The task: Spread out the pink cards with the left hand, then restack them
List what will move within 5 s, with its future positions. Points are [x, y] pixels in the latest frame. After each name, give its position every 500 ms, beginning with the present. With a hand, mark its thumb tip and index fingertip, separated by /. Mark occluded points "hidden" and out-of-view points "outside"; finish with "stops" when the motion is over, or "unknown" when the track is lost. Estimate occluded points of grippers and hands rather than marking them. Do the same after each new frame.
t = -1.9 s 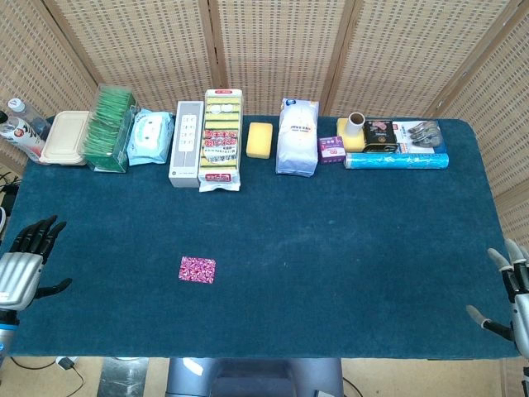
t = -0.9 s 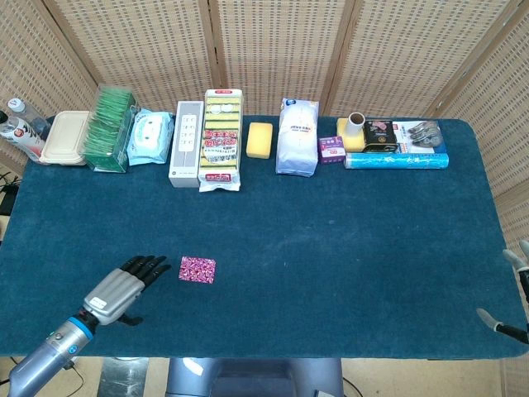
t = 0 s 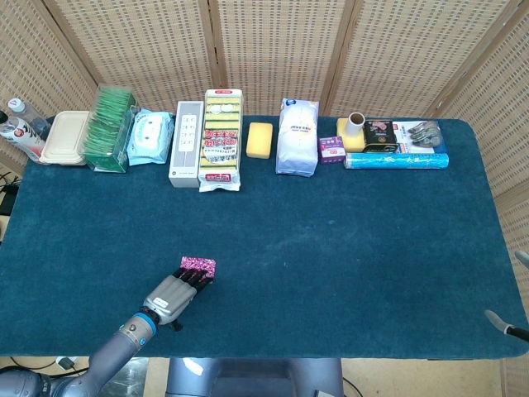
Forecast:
pink patterned card: [197, 270] [191, 267] [164, 258] [141, 254] stops
pink patterned card: hidden [193, 268] [180, 263] [180, 263] [180, 263] [180, 263] [180, 263] [180, 263] [180, 260] [180, 246] [178, 236]
left robot hand: [181, 328]/[212, 280] [176, 324]/[205, 275] [156, 315]/[179, 263] [139, 309]/[158, 255] [144, 313]/[164, 257] [164, 323]/[193, 271] [167, 311]/[191, 261] [169, 308]/[193, 256] [168, 316]/[193, 266] [170, 301]/[193, 252] [172, 288]/[194, 237]
right robot hand: [486, 311]/[516, 252] [488, 313]/[518, 254] [489, 313]/[521, 255] [490, 314]/[522, 255] [489, 315]/[522, 256] [493, 314]/[526, 256] [493, 314]/[527, 256] [494, 314]/[527, 256] [494, 314]/[527, 256] [496, 313]/[527, 256] [500, 310]/[527, 254]

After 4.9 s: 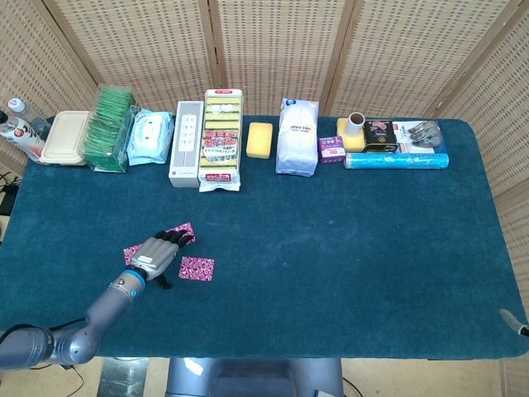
pink patterned card: [197, 269] [197, 269] [197, 269] [197, 269] [196, 270] [195, 271] [185, 259] [170, 244] [168, 238] [173, 236] [175, 236]
left robot hand: [171, 287]/[193, 237] [176, 291]/[198, 240] [183, 291]/[203, 244] [188, 290]/[204, 248] [187, 287]/[202, 253] [186, 285]/[199, 257] [177, 275]/[188, 246] [166, 260]/[171, 232] [167, 252]/[167, 225] [171, 251]/[169, 224] [172, 251]/[170, 224]
right robot hand: [501, 310]/[527, 254] [496, 308]/[522, 254] [494, 307]/[520, 254] [493, 308]/[518, 255] [491, 309]/[517, 255] [490, 310]/[515, 256] [488, 312]/[512, 257] [486, 313]/[509, 258] [484, 313]/[507, 258] stops

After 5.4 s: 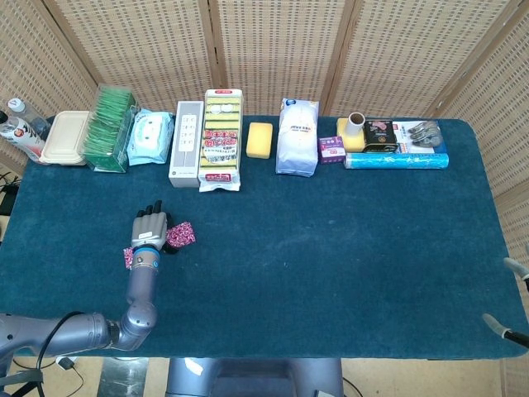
left robot hand: [175, 251]/[172, 223] [173, 251]/[171, 220] [170, 254]/[168, 218] [159, 262]/[157, 223] [148, 267]/[147, 230] [149, 271]/[148, 235] [149, 271]/[146, 242] [149, 271]/[145, 243] [145, 272]/[143, 245] [142, 273]/[141, 246] [146, 262]/[145, 235]

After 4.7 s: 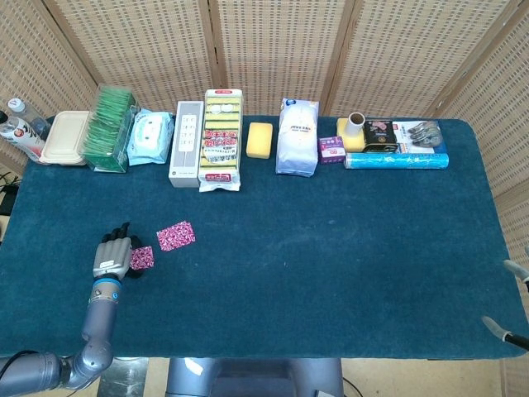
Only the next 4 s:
pink patterned card: [136, 259] [145, 240] [163, 232] [169, 233] [174, 234] stops
left robot hand: [141, 274]/[141, 246] [150, 255]/[149, 227] [169, 245]/[167, 219] [174, 246]/[171, 220] [180, 246]/[177, 221] [182, 246]/[178, 219] [176, 250]/[173, 217] [182, 246]/[167, 205] [143, 256]/[139, 198]

